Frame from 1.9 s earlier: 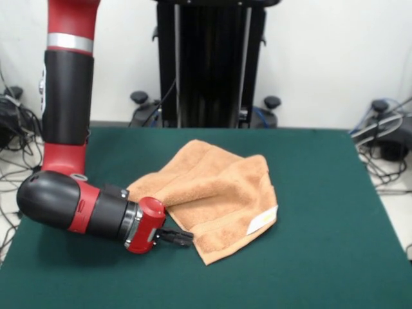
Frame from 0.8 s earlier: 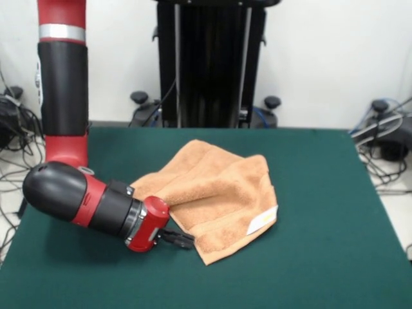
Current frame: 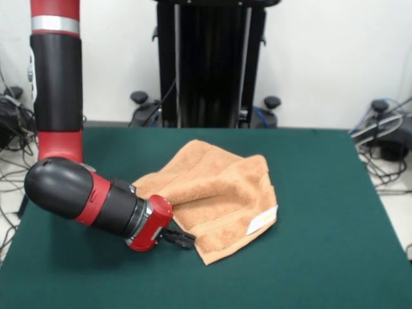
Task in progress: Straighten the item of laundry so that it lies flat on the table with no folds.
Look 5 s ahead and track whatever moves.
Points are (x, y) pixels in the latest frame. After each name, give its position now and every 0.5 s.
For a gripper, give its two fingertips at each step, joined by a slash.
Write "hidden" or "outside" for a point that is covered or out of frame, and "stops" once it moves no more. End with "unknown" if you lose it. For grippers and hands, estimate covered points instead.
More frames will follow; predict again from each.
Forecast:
gripper: (192, 243)/(192, 243) (193, 243)/(193, 243) (193, 242)/(193, 242) (193, 243)/(193, 243) (189, 245)/(189, 245) (184, 245)/(184, 245) (182, 246)/(182, 246) (182, 247)/(182, 247) (179, 247)/(179, 247) (119, 202)/(119, 202) (79, 168)/(79, 168)

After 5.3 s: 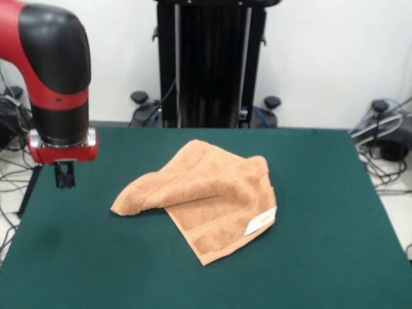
gripper: (69, 186)/(69, 186) (70, 191)/(70, 191) (89, 174)/(89, 174) (90, 171)/(90, 171) (85, 160)/(67, 161) (80, 154)/(60, 155) (100, 157)/(81, 159) (132, 184)/(113, 187) (147, 194)/(131, 198) (145, 194)/(130, 198) (143, 194)/(130, 198)

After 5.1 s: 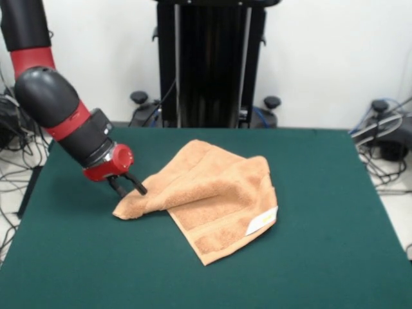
orange towel: (210, 198) (210, 198) (210, 199) (210, 199) (214, 200) (216, 201) (221, 197) (231, 189) (238, 184) (244, 179) (244, 170)
gripper: (143, 194)/(130, 198) (142, 194)/(132, 199) (146, 194)/(135, 200) (148, 195)/(136, 200) (151, 204)/(151, 204) (155, 206)/(155, 206) (159, 201)/(159, 201) (173, 181)/(173, 181) (182, 168)/(182, 168) (192, 155)/(192, 155) (208, 127)/(208, 127)

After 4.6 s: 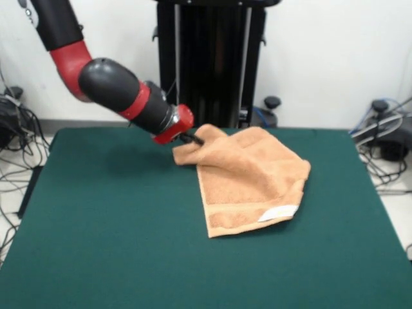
orange towel: (246, 177) (243, 167) (242, 162) (243, 158) (243, 155) stops
gripper: (200, 145)/(200, 145) (210, 121)/(210, 121) (212, 121)/(212, 121) (213, 128)/(213, 128) (211, 130)/(210, 131) (212, 130)/(200, 137) (207, 128)/(195, 135) (188, 121)/(175, 127) (175, 99)/(160, 105) (160, 92)/(144, 98) (156, 99)/(140, 105)

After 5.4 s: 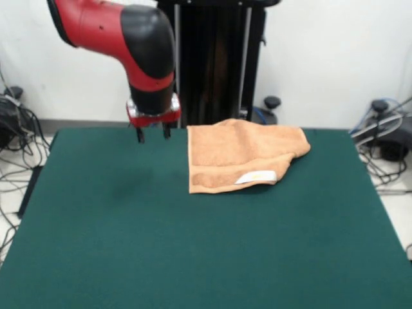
gripper: (165, 138)/(147, 142) (167, 156)/(147, 158) (180, 157)/(160, 158) (200, 164)/(180, 164) (227, 171)/(207, 172) (217, 177)/(199, 177) (212, 180)/(195, 180) (212, 180)/(195, 180) (212, 180)/(194, 181) (211, 180)/(194, 181) (208, 180)/(195, 181)

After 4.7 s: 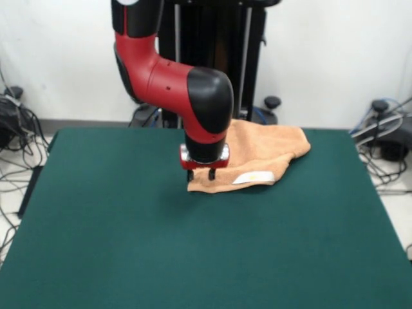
orange towel: (241, 154) (241, 154) (241, 154) (237, 154) (233, 151) (229, 153) (226, 155) (226, 155) (225, 155) (224, 155) (222, 155)
gripper: (209, 180)/(195, 181) (208, 180)/(195, 181) (208, 180)/(195, 181) (198, 178)/(194, 179) (184, 153)/(184, 153) (181, 163)/(180, 163) (177, 176)/(177, 176) (177, 177)/(177, 177) stops

